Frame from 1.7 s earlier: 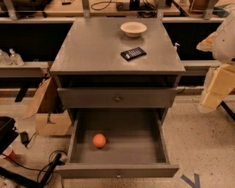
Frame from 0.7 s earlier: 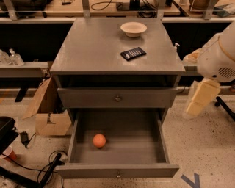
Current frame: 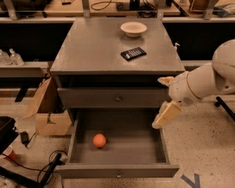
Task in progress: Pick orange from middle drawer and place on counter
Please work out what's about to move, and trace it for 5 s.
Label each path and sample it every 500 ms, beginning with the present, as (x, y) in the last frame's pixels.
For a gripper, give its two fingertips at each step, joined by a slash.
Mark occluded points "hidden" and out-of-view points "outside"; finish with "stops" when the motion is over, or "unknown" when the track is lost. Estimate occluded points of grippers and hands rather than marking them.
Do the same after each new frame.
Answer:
robot gripper with yellow fingers: (158, 80)/(155, 126) (154, 87)/(150, 132) (143, 90)/(140, 133) (132, 92)/(128, 133) (125, 95)/(120, 134) (119, 101)/(113, 139) (113, 112)/(108, 149) (106, 117)/(102, 152) (102, 121)/(98, 155) (99, 125)/(95, 156) (96, 129)/(93, 154)

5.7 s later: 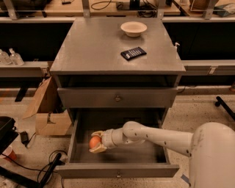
orange: (96, 143) (98, 124) (100, 105) (99, 79) (93, 51) (81, 42) (75, 44) (72, 48) stops
robot gripper with yellow fingers: (92, 135)/(90, 151) (93, 116)/(92, 132) (95, 98)/(94, 114) (93, 70)/(93, 86) (88, 41)/(85, 56) (77, 33)/(73, 46) (70, 35)/(66, 48) (67, 41)/(63, 52) (67, 40)/(63, 52) (67, 40)/(63, 54) (71, 37)/(62, 57)

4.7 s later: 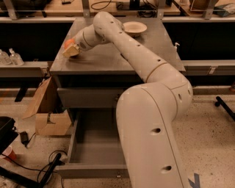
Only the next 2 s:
robot gripper with yellow fingers: (68, 39)/(64, 55) (73, 35)/(62, 59) (76, 32)/(61, 59) (75, 19)/(61, 49) (82, 0)/(69, 34)

